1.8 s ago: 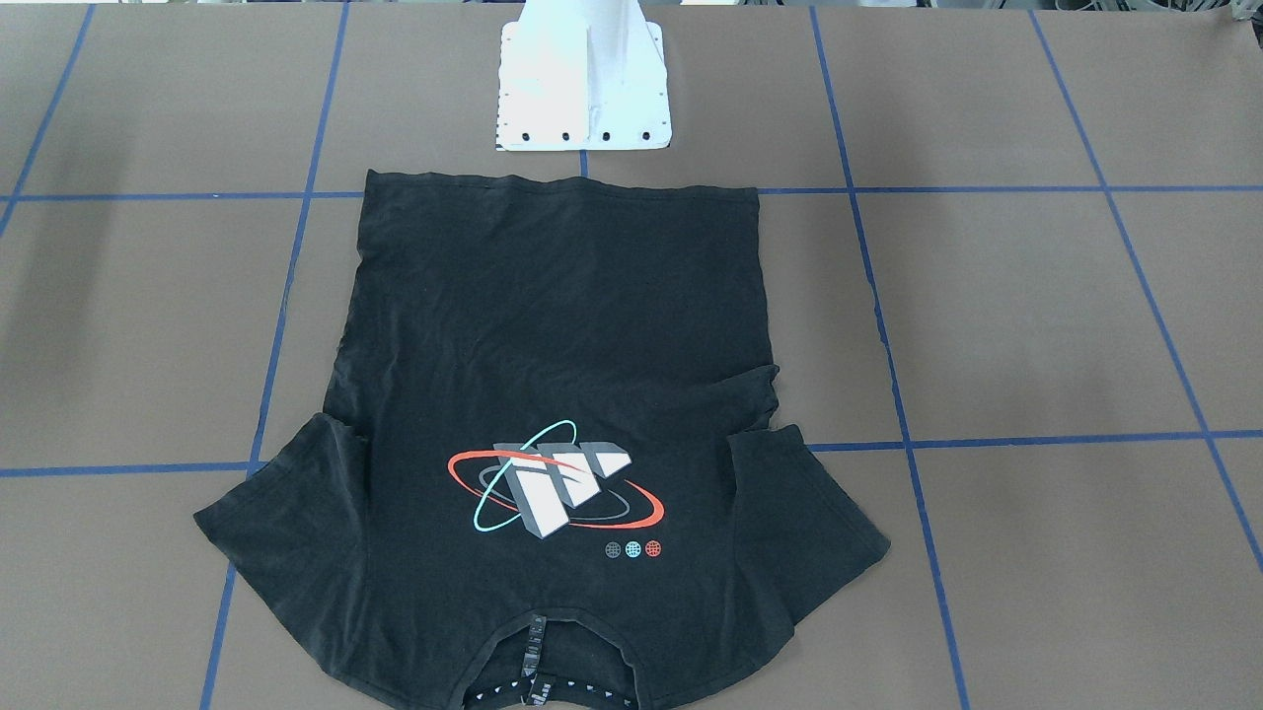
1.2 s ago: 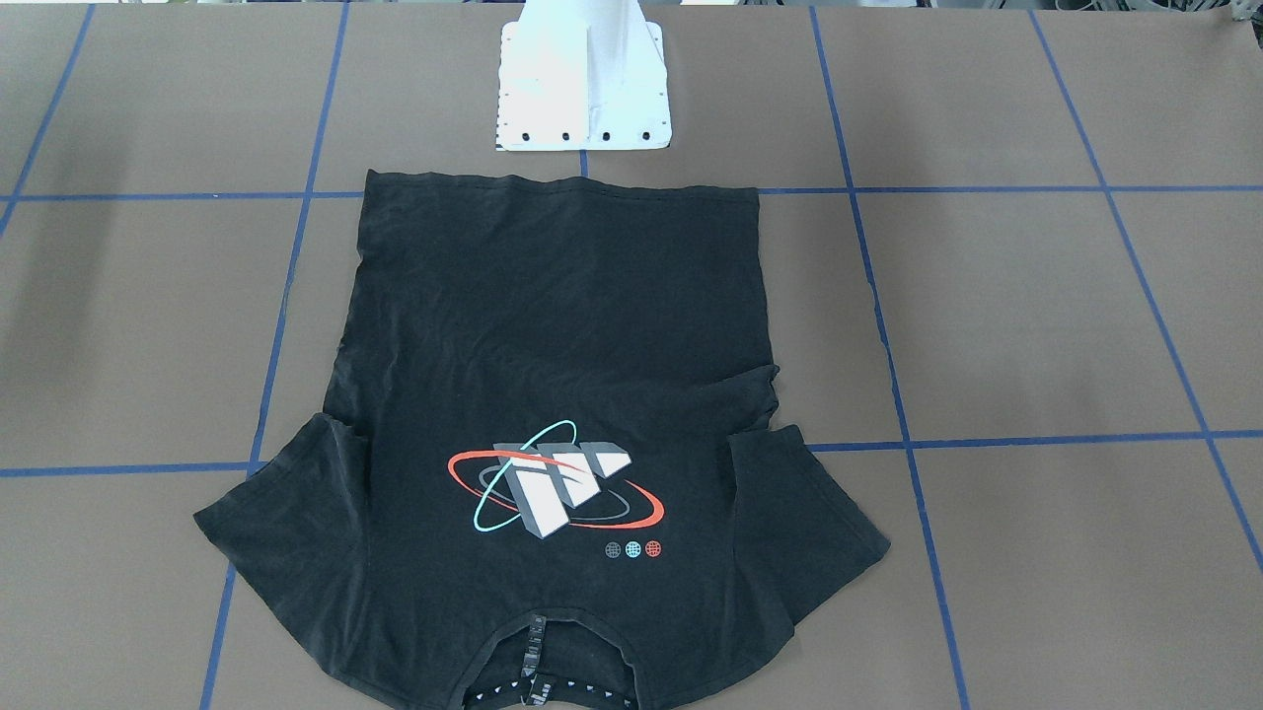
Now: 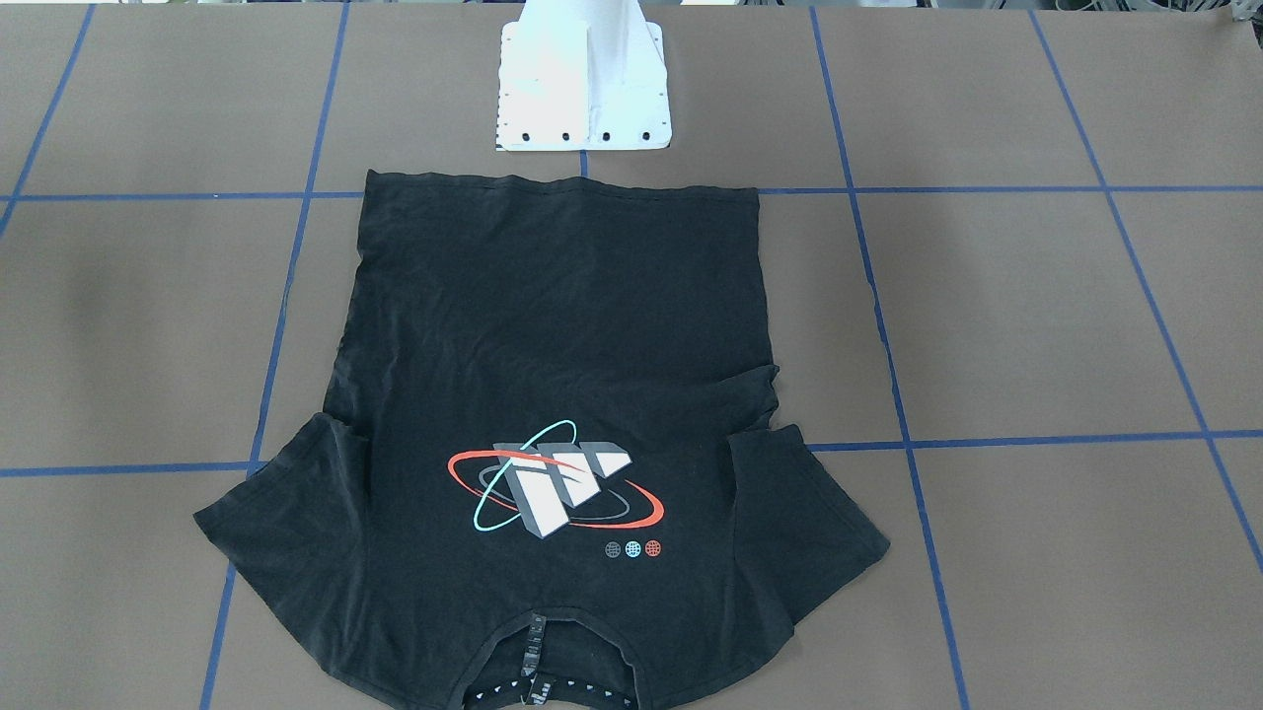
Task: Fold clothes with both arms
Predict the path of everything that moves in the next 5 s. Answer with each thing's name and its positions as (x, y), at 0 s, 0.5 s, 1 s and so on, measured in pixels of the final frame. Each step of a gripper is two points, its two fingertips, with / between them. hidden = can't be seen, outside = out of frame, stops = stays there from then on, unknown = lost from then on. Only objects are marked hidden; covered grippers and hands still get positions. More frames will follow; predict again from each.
robot's left gripper: outside outside outside/(1261, 305) stops
robot's right gripper: outside (61, 393)/outside (179, 481)/(98, 497) (228, 509)/(160, 517) (233, 512)/(182, 517) (227, 515)/(199, 518) (215, 518)/(214, 518) (237, 524)/(236, 524) (346, 530)/(345, 530) (445, 526)/(444, 526) (459, 526)/(458, 526)

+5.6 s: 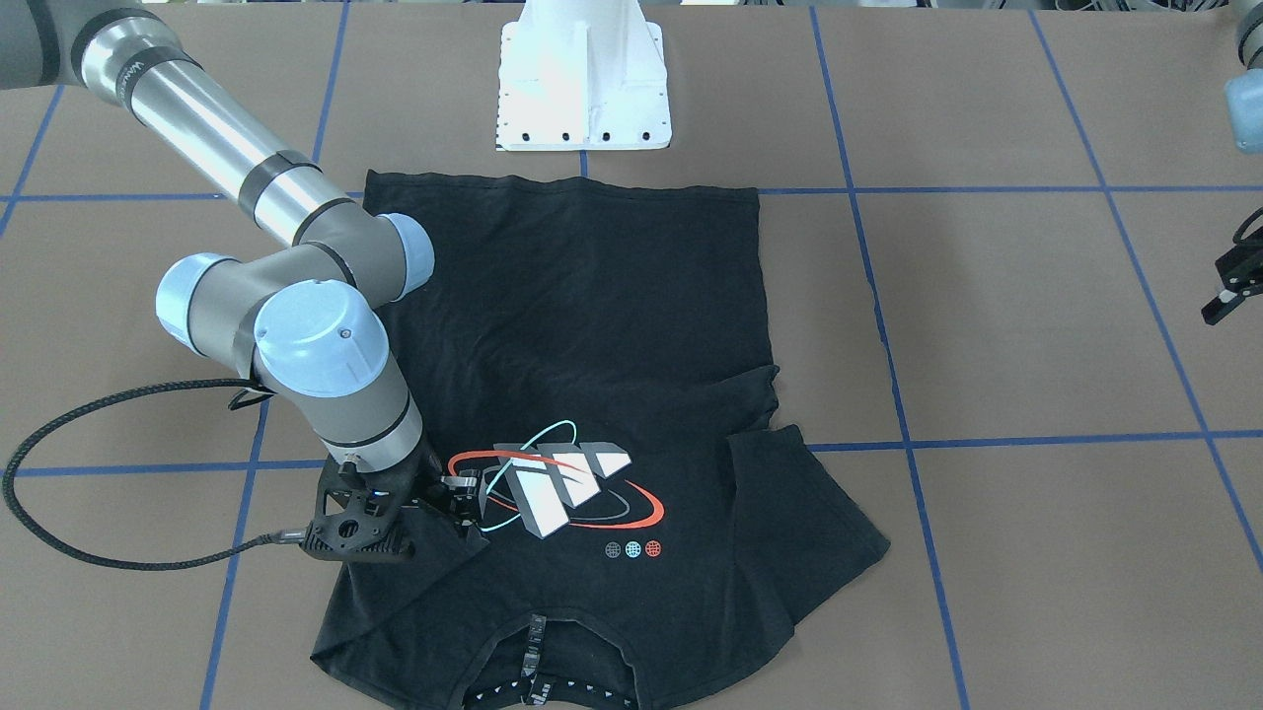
robot's left gripper: outside/(1205, 323) (1191, 420)/(1111, 398) (1057, 473)/(986, 460) (962, 518)/(892, 511) (920, 542)/(862, 538) (909, 559)/(860, 556) (899, 563)/(858, 561) (887, 562)/(862, 560) (889, 559)/(863, 558) (885, 559)/(867, 558) (865, 554)/(865, 554)
robot's right gripper: (462, 528)/(403, 527) (371, 484)/(285, 492) (181, 442)/(90, 463) (80, 418)/outside stops

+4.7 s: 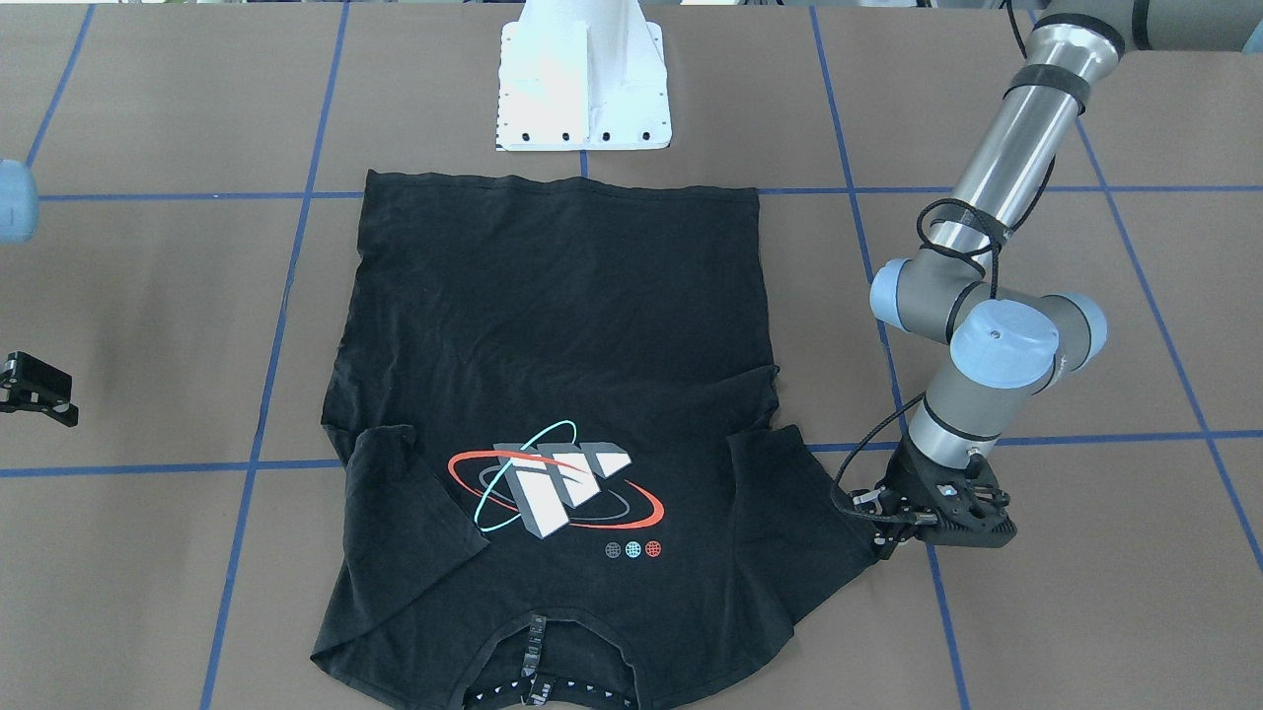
robot's left gripper: (877, 558)/(872, 558) (857, 552)/(857, 552) (777, 549)/(777, 549) (694, 543)/(693, 543) (670, 538)/(667, 539) (666, 518)/(624, 524) (735, 440)/(662, 438) (774, 318)/(711, 305) (765, 258)/(707, 246) (751, 211)/(696, 202) (758, 202)/(705, 194)
robot's right gripper: (73, 419)/outside (74, 420)/outside (74, 420)/outside (74, 420)/outside (74, 419)/outside (78, 418)/outside (154, 386)/(74, 402) (222, 320)/(155, 335) (286, 223)/(224, 235) (331, 176)/(271, 184) (339, 172)/(279, 179)

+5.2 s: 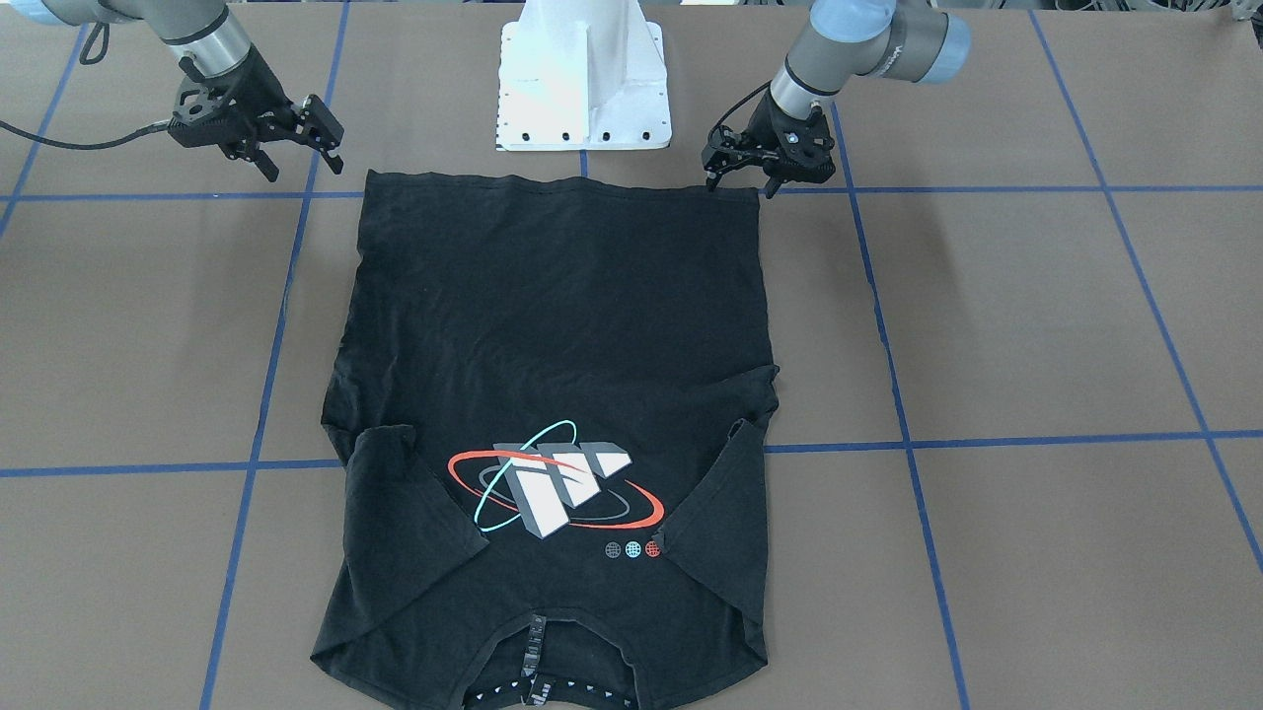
robot's left gripper: (759, 199)/(706, 192) (755, 196)/(706, 189) (744, 196)/(720, 193) (735, 190)/(735, 190) (740, 190)/(740, 190) (737, 185)/(737, 185) (732, 177)/(732, 177) stops
robot's right gripper: (339, 172)/(279, 179) (339, 171)/(280, 179) (340, 170)/(281, 178) (342, 168)/(282, 176) (346, 166)/(287, 173) (368, 165)/(311, 168) (389, 170)/(335, 170) (386, 172)/(343, 171) (383, 174)/(349, 173) (382, 176)/(350, 175) (376, 176)/(360, 176)

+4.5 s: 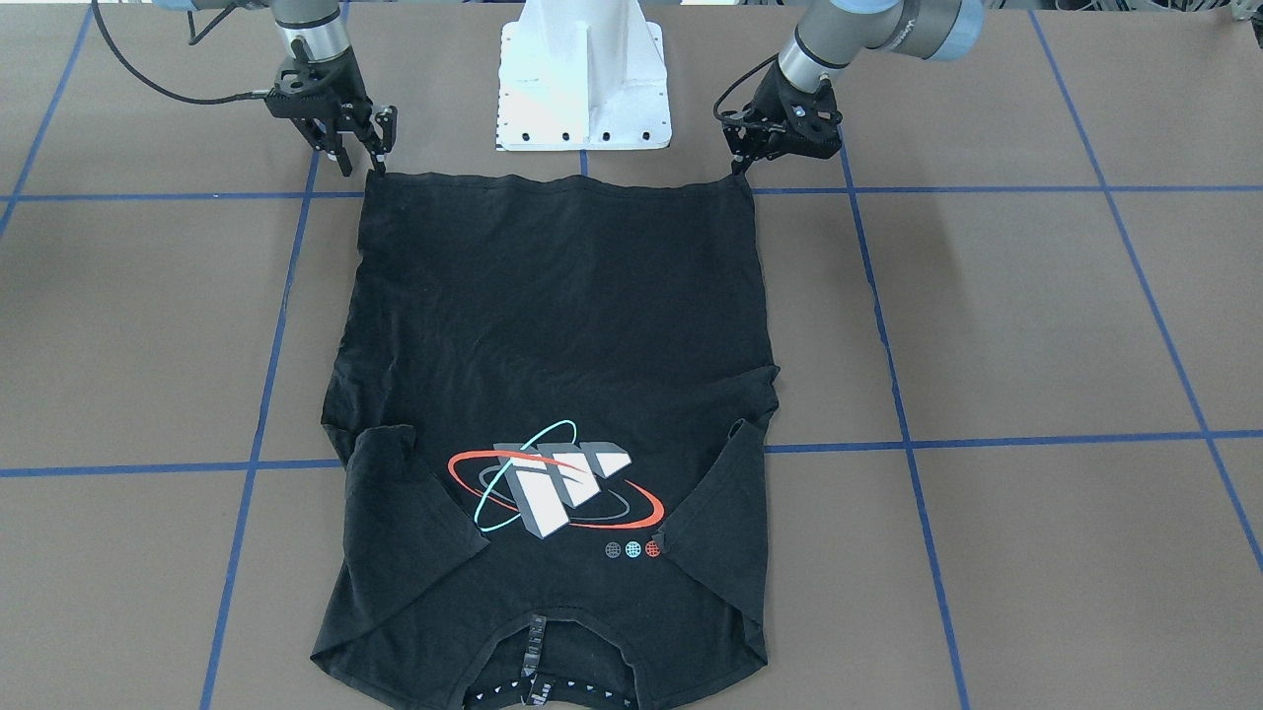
black printed T-shirt: (555, 442) (555, 442) (555, 442) (555, 442) (555, 442) (555, 442) (554, 440) (553, 438) (553, 428) (555, 385) (557, 336)
robot's left gripper: (731, 176)/(731, 176) (731, 176)/(731, 176) (732, 176)/(732, 176) (732, 176)/(732, 176) (732, 176)/(732, 176) (732, 176)/(732, 176) (732, 174)/(732, 174) (731, 173)/(731, 173) (733, 147)/(733, 147) (750, 93)/(750, 93) (750, 26)/(750, 26)
robot's right gripper: (382, 176)/(351, 175) (376, 176)/(360, 176) (376, 176)/(360, 176) (376, 176)/(360, 176) (377, 176)/(361, 176) (385, 178)/(369, 178) (389, 186)/(374, 186) (376, 163)/(374, 163) (378, 137)/(377, 137) (385, 83)/(384, 83) (381, 25)/(380, 25)

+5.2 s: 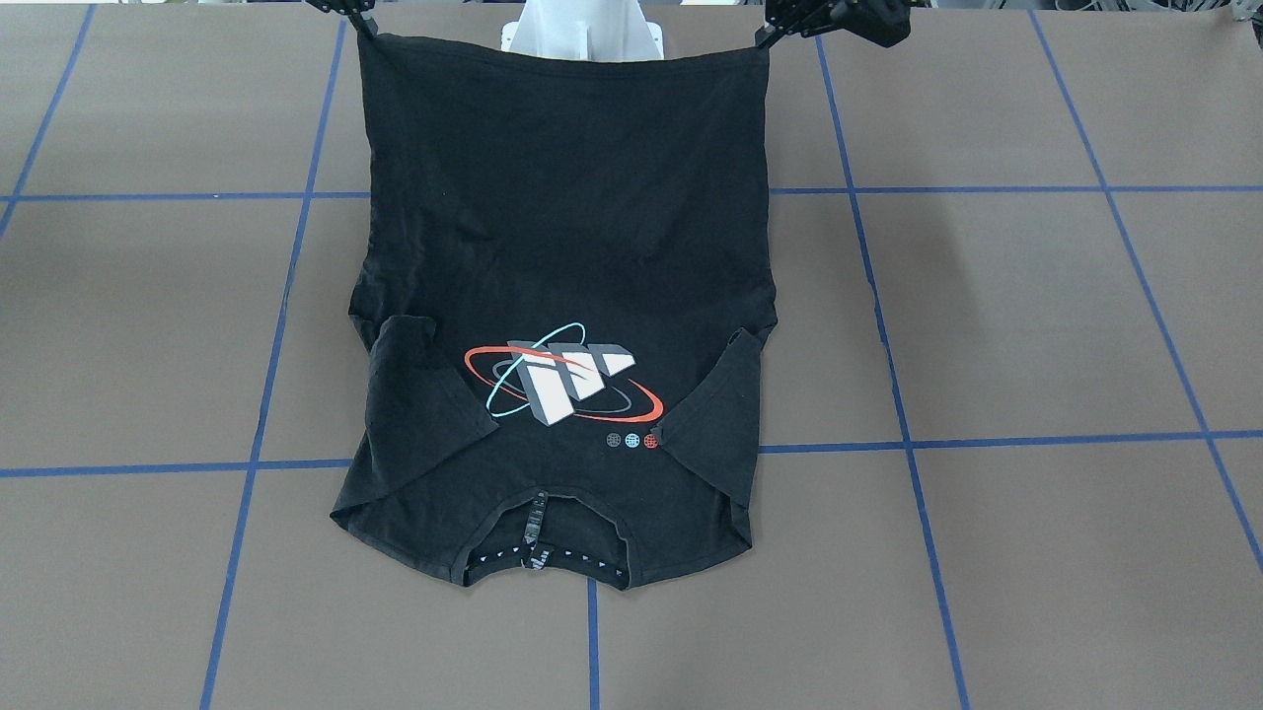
black printed T-shirt: (558, 314) (562, 354) (564, 392) (562, 408) (559, 424) (560, 436) (562, 445) stops
robot's left gripper: (754, 48)/(754, 48) (757, 179)/(757, 179) (807, 274)/(807, 274) (774, 368)/(774, 368) (778, 446)/(778, 446) (794, 510)/(794, 510) (825, 547)/(825, 547) (814, 561)/(814, 561) (810, 561)/(792, 562) (857, 499)/(786, 489) (857, 406)/(788, 388)
robot's right gripper: (372, 37)/(371, 37) (351, 117)/(350, 117) (335, 202)/(334, 202) (327, 258)/(325, 258) (317, 361)/(316, 360) (310, 434)/(308, 433) (277, 462)/(275, 462) (302, 477)/(300, 477) (317, 481)/(300, 476) (325, 442)/(244, 437) (293, 373)/(213, 377)

